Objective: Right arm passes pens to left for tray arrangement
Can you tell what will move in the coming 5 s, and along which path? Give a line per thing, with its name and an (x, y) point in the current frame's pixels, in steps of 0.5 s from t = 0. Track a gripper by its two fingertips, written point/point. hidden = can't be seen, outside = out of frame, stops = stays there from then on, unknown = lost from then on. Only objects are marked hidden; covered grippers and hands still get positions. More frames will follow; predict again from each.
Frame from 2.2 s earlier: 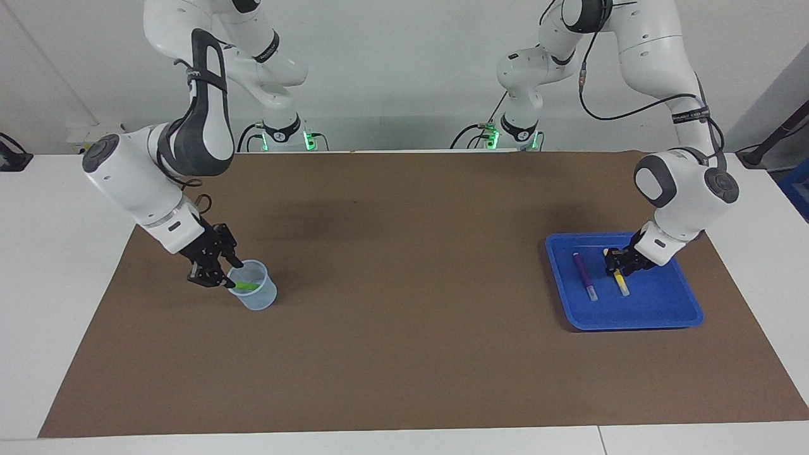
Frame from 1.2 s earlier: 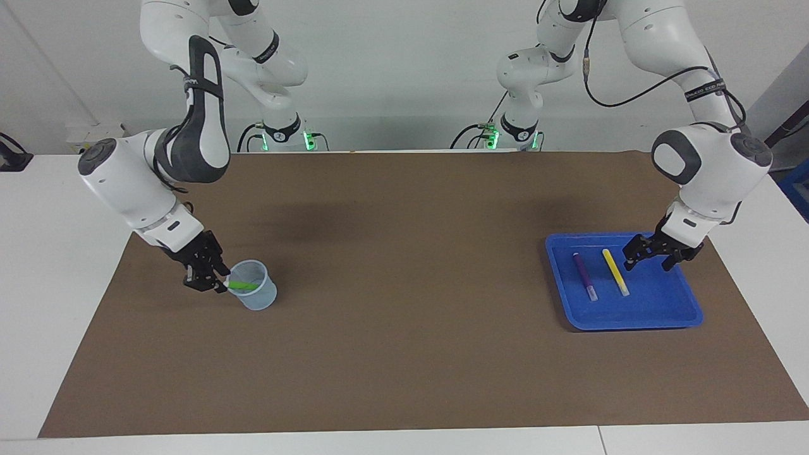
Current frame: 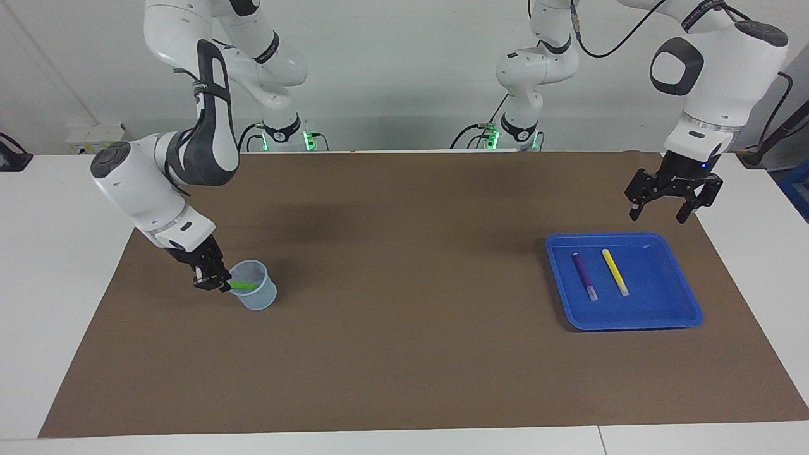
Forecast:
green pen: (248, 287) (248, 287) (248, 287) (247, 287) (242, 285) (229, 272) (215, 255) (195, 246) (198, 239) (214, 225) (238, 210)
robot's left gripper: (636, 218)/(680, 220) (628, 214)/(669, 216) (617, 212)/(650, 207) (605, 212)/(631, 202) (588, 210)/(604, 194) (571, 199)/(580, 178) (558, 187)/(564, 163) (548, 182)/(547, 154) (550, 180)/(548, 152) (549, 185)/(545, 157) (538, 194)/(531, 165)
robot's right gripper: (227, 291)/(228, 280) (228, 288)/(228, 282) (228, 288)/(228, 283) (227, 288)/(227, 283) (221, 286)/(221, 281) (208, 274)/(208, 269) (192, 252)/(192, 246) (171, 238)/(172, 232) (170, 230)/(174, 224) (185, 212)/(192, 206) (216, 193)/(223, 189)

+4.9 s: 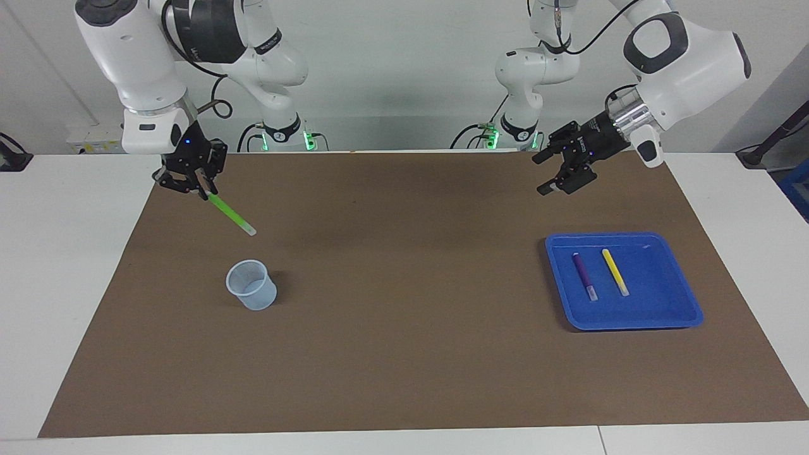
green pen: (230, 212) (264, 201) (332, 185) (355, 185) (386, 182) (397, 188) (395, 193) (405, 188) (416, 188) (418, 186) (431, 186)
robot's left gripper: (541, 192)/(535, 163) (528, 199)/(518, 171) (515, 202)/(504, 174) (453, 196)/(442, 169) (446, 197)/(436, 171) (431, 200)/(426, 176) (431, 198)/(427, 175) (417, 197)/(414, 177) (415, 196)/(413, 182) stops
robot's right gripper: (206, 197)/(214, 192) (240, 185)/(248, 181) (312, 165)/(320, 162) (338, 164)/(345, 162) (366, 161)/(373, 157) (373, 176)/(380, 171) (372, 178)/(378, 173) (384, 170)/(391, 166) (398, 169)/(405, 166) stops

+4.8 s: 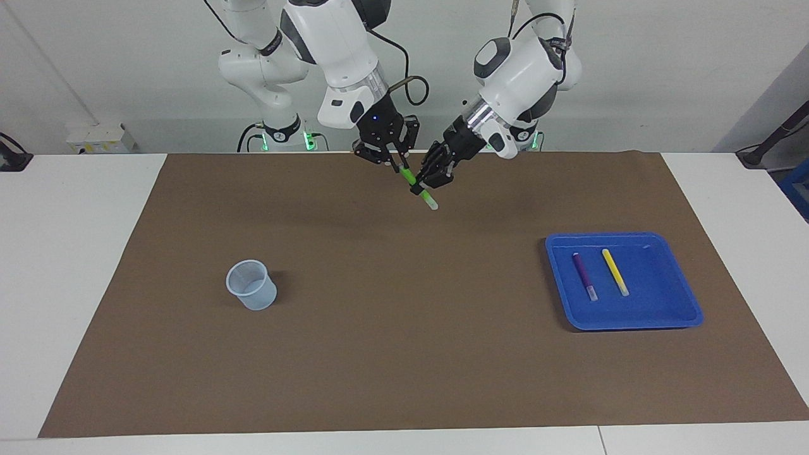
green pen: (418, 186) (450, 187) (494, 190) (555, 198) (614, 209) (652, 230) (674, 256) (665, 269) (657, 272) stops
robot's left gripper: (414, 193)/(413, 188) (439, 196)/(439, 191) (487, 195)/(489, 192) (553, 201)/(557, 200) (612, 211)/(619, 211) (646, 230)/(652, 230) (675, 257)/(682, 258) (658, 266)/(665, 267) (652, 271)/(659, 271) stops
robot's right gripper: (398, 170)/(406, 167) (377, 175)/(402, 165) (336, 168)/(377, 155) (291, 161)/(334, 154) (245, 156)/(288, 154) (215, 138)/(258, 138) (204, 139)/(247, 140) (200, 141)/(246, 142) (194, 140)/(241, 141) (207, 132)/(252, 133) (202, 140)/(246, 142)

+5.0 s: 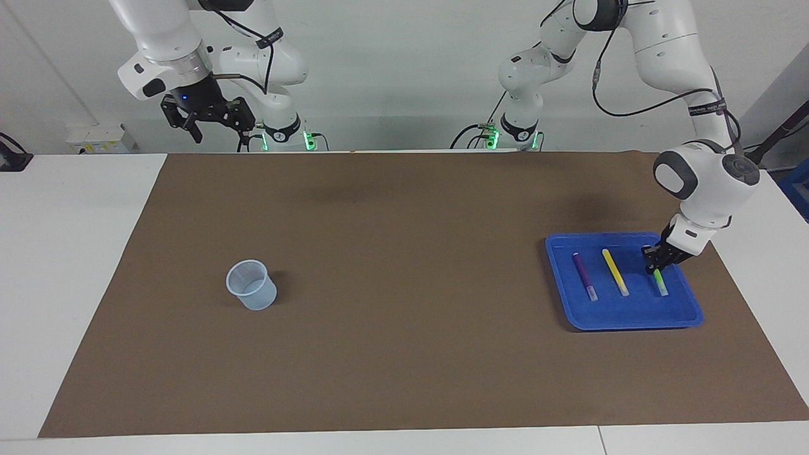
robot's left gripper: (651, 272)/(657, 271) (644, 272)/(661, 271) (644, 273)/(668, 270) (659, 272)/(694, 269) (675, 247)/(717, 244) (644, 175)/(691, 175) (630, 168)/(675, 170) (617, 157)/(659, 161) (616, 157)/(656, 160) stops
robot's right gripper: (201, 141)/(244, 142) (179, 164)/(224, 167) (181, 180)/(226, 182) (182, 197)/(224, 199) (186, 201)/(227, 203) (177, 189)/(220, 191) (183, 188)/(225, 189) (176, 176)/(220, 176) (172, 155)/(217, 157) stops

